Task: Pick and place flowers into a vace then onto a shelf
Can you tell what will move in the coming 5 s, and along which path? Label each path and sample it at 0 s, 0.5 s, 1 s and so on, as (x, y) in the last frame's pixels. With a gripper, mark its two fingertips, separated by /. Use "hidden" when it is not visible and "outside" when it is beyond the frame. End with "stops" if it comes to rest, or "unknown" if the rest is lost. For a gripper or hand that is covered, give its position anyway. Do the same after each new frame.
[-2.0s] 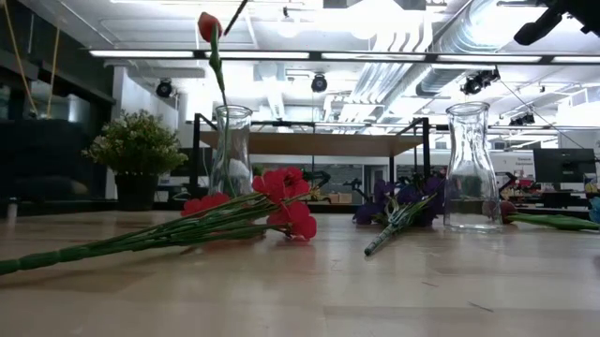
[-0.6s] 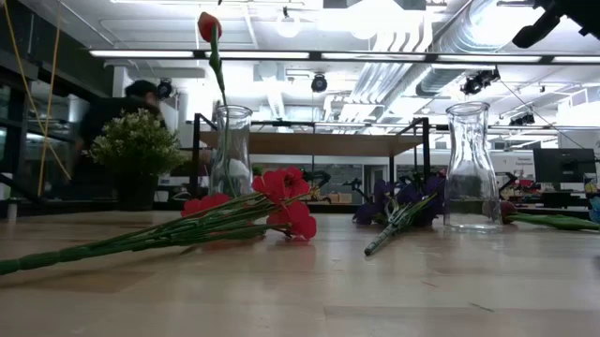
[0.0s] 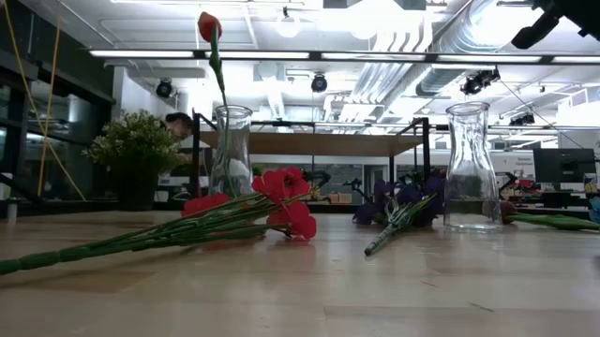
red flower bunch: hidden (257, 14) (250, 19) (248, 23) (247, 27) (249, 40) (253, 56) (257, 71) (258, 83) (255, 87) (253, 85)
left gripper: outside outside outside (250, 13)/(259, 14) (245, 30)/(254, 31) (245, 48)/(254, 49) (246, 66)/(256, 66) (247, 83)/(257, 83) (242, 89)/(252, 88) (233, 73)/(245, 64) (216, 55)/(227, 42)

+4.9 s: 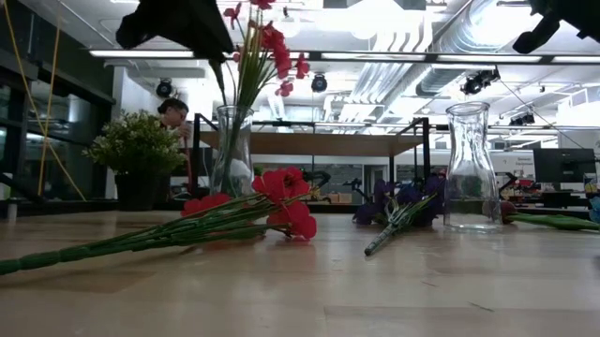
left gripper: (222, 63)/(233, 51) (197, 31)/(208, 12) outside outside (112, 43)/(127, 20) (99, 73)/(144, 15) (115, 121)/(179, 58) (113, 143)/(179, 79) (106, 144)/(155, 77) (90, 190)/(156, 151) (101, 215)/(180, 186)

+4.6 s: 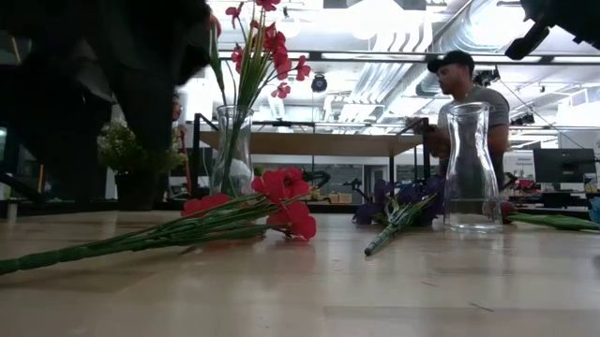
red flower bunch: (195, 223) (195, 223) (195, 223) (195, 223) (195, 223) (195, 223) (190, 214) (183, 199) (175, 185) hidden hidden
left gripper: (86, 201)/(157, 170) (105, 219)/(185, 189) (124, 236)/(213, 209) (135, 245)/(226, 216) (136, 247)/(218, 221) (137, 248)/(200, 232) (130, 237)/(176, 228) (117, 218)/(149, 213) (104, 199)/(122, 198) outside outside

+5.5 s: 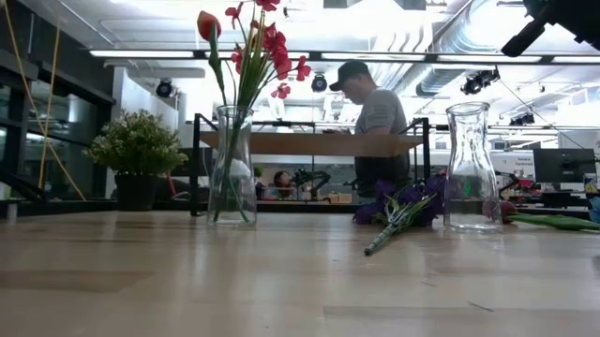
red flower bunch: hidden hidden hidden hidden hidden (191, 19) (204, 25) (212, 30) (216, 36) (218, 42) (220, 48)
left gripper: outside outside outside outside outside outside outside (207, 20)/(215, 17) (214, 34)/(221, 31) (218, 45)/(226, 41) (221, 54)/(230, 49)

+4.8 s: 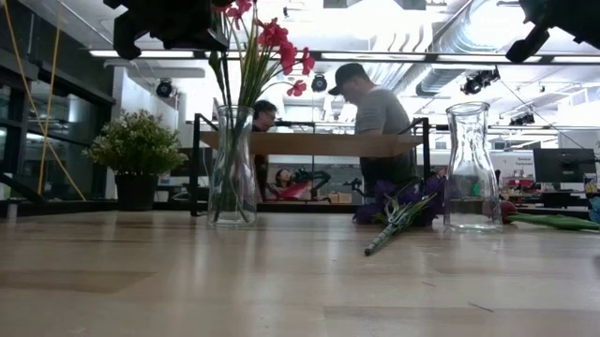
red flower bunch: (219, 45) (222, 52) (223, 57) (224, 60) (225, 70) (221, 78) stops
left gripper: (221, 51)/(229, 48) (221, 57)/(231, 50) (217, 51)/(229, 41) (213, 43)/(226, 33) (208, 43)/(224, 33) (193, 47)/(207, 37) (143, 39)/(157, 22) outside outside outside outside

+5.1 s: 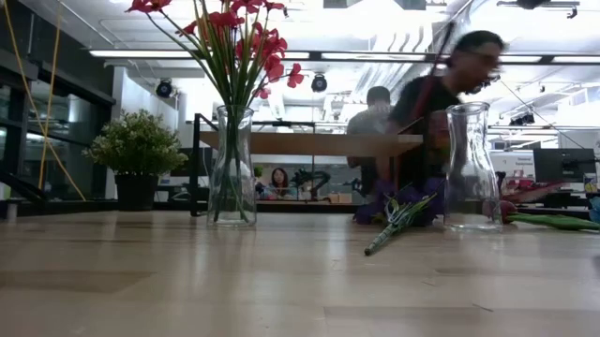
left gripper: outside (109, 7)/(120, 6) (97, 14)/(110, 12) (78, 22)/(91, 20) (70, 28)/(84, 25) (69, 33)/(83, 30) (68, 36)/(82, 33) (68, 37)/(82, 35) (67, 39)/(80, 37) (58, 45)/(70, 42) (49, 51)/(61, 46)
right gripper: outside outside outside outside outside (561, 117)/(598, 116) (554, 125)/(596, 125) (543, 138)/(592, 140) (534, 151)/(585, 154) (533, 164)/(566, 165) (532, 177)/(547, 177)

